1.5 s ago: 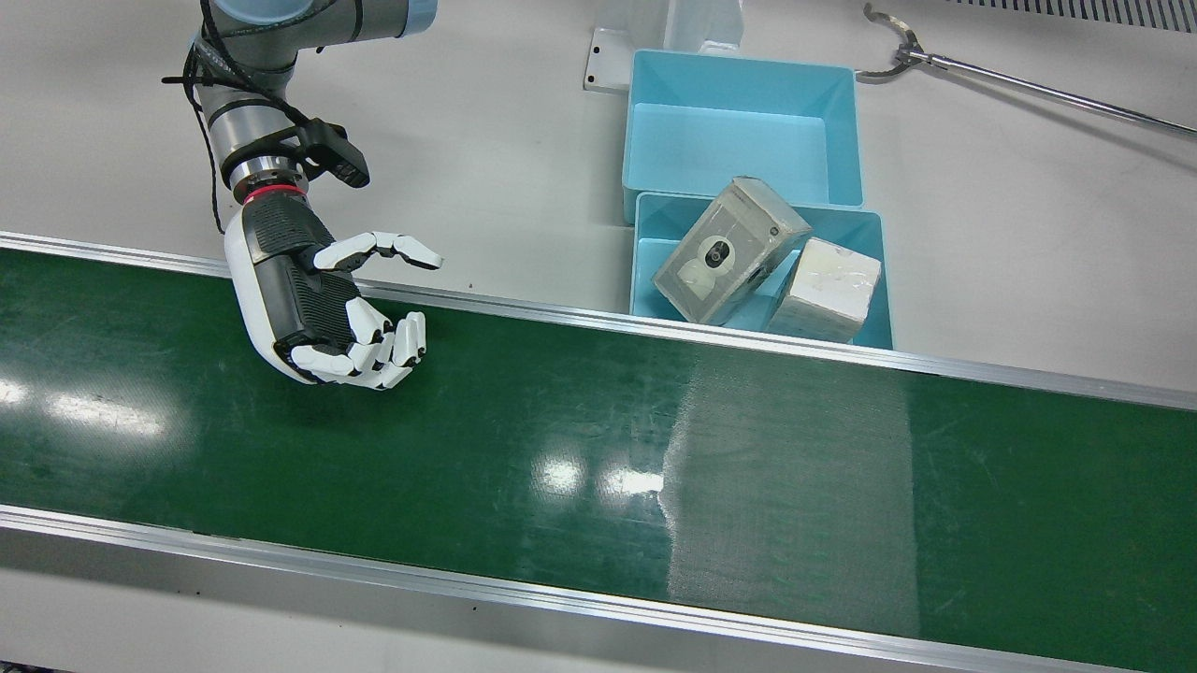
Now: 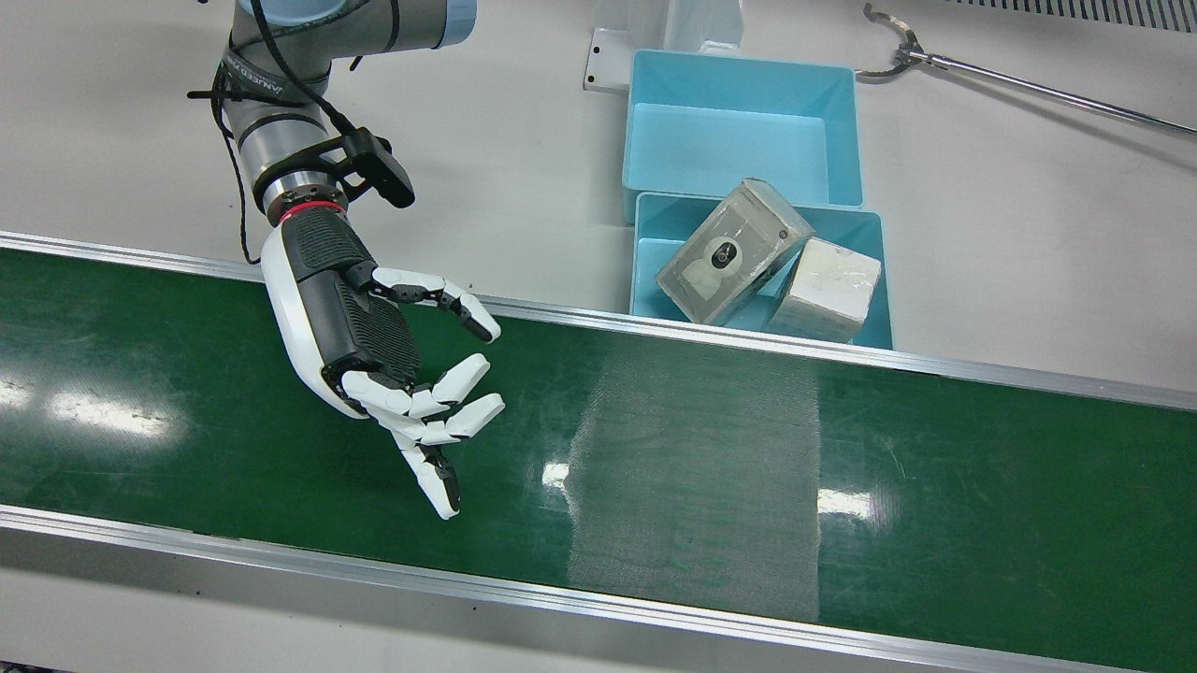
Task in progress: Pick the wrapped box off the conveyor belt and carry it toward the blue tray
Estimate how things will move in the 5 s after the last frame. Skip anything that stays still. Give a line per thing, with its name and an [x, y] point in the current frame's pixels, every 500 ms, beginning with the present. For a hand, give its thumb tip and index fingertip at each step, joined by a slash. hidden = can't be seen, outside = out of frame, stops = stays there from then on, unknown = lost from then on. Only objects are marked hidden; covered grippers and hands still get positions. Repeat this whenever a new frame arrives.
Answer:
plastic-wrapped white box: hidden hidden hidden hidden hidden hidden hidden [1195, 509] [1194, 505] [1191, 498] [1177, 492]
five-fingered robot hand: [496, 338]/[484, 359] [494, 303]/[477, 377] [491, 268]/[470, 395] [484, 277]/[455, 397] [474, 321]/[439, 388] [476, 308]/[443, 402] [477, 301]/[446, 404] [478, 298]/[448, 399] [465, 264]/[447, 401] [440, 205]/[443, 411] [425, 206]/[436, 407]

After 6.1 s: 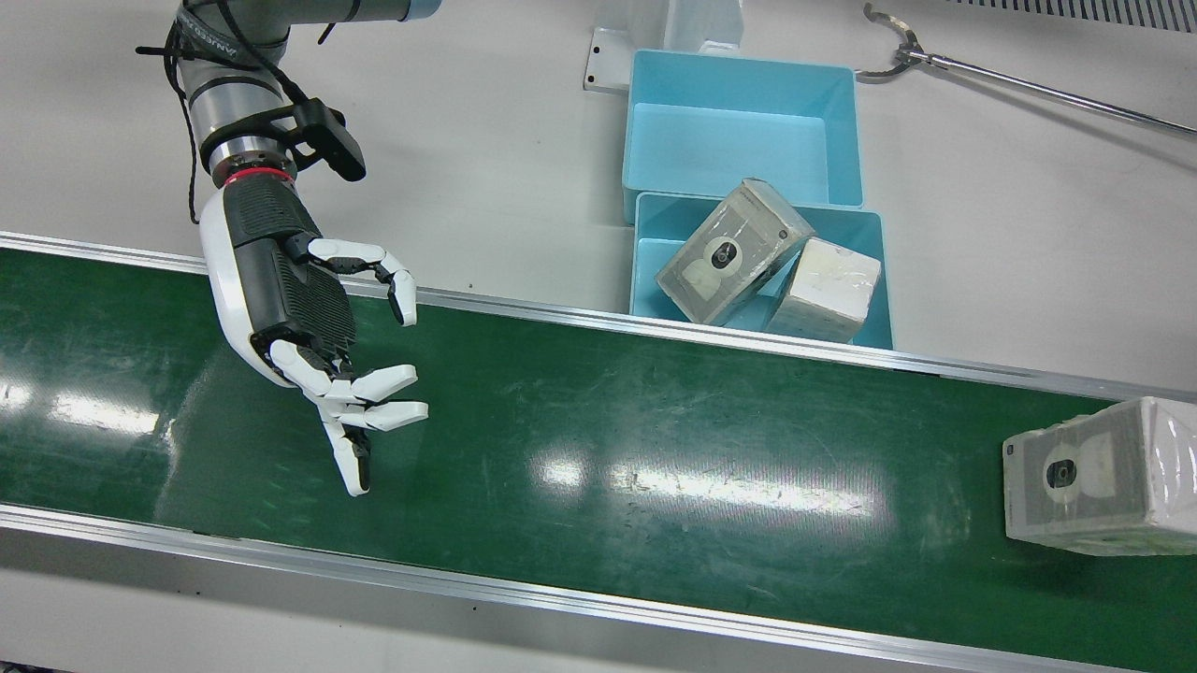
plastic-wrapped white box: [1126, 477] [1095, 471] [1064, 466] [1028, 461] [990, 456] [951, 452] [912, 447] [874, 441] [836, 435] [799, 429] [762, 423]
five-fingered robot hand: [410, 323]/[415, 372] [418, 259]/[412, 394] [427, 195]/[409, 415] [447, 193]/[419, 428] [470, 224]/[440, 434] [486, 239]/[465, 440] [503, 254]/[491, 447] [502, 259]/[487, 448] stops

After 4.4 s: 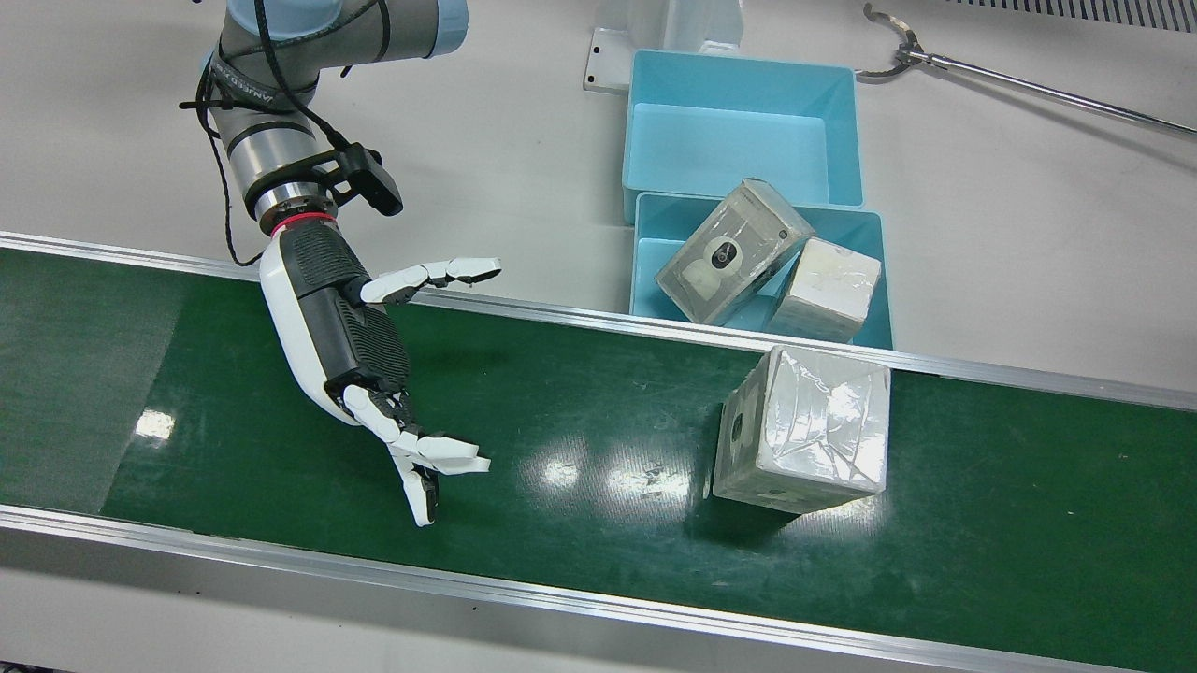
plastic-wrapped white box: [804, 430] [767, 424] [730, 418] [692, 413] [653, 408] [615, 403] [575, 398] [556, 393] [563, 372] [621, 272] [674, 189]
five-fingered robot hand: [499, 267]/[479, 451] [503, 266]/[482, 449] [506, 266]/[486, 447] [516, 272]/[495, 457] [527, 281]/[505, 469] [538, 290]/[516, 481] [550, 298]/[530, 482] [549, 306]/[552, 468] [544, 301]/[585, 434] [580, 220]/[643, 340] [618, 146]/[698, 261]

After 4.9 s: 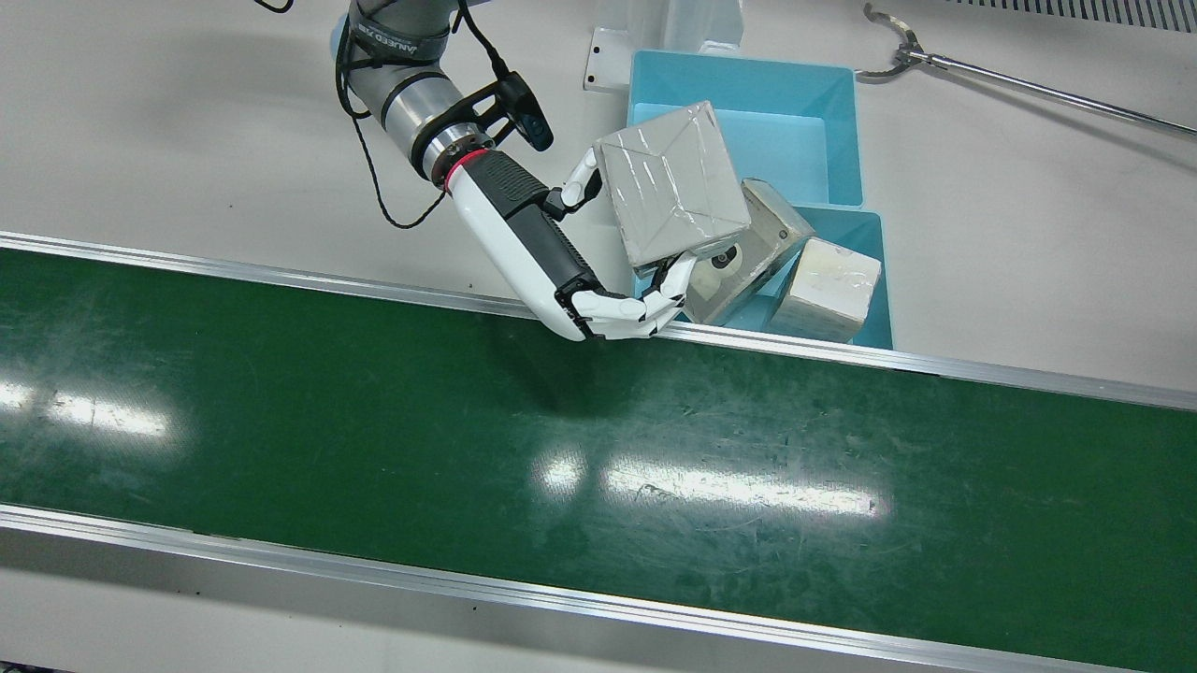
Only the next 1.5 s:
plastic-wrapped white box: [671, 187] [692, 199] [713, 211] [729, 221]
five-fingered robot hand: [612, 150]/[692, 260] [655, 124]/[731, 267] [699, 99]/[770, 274] [735, 79]/[802, 280]

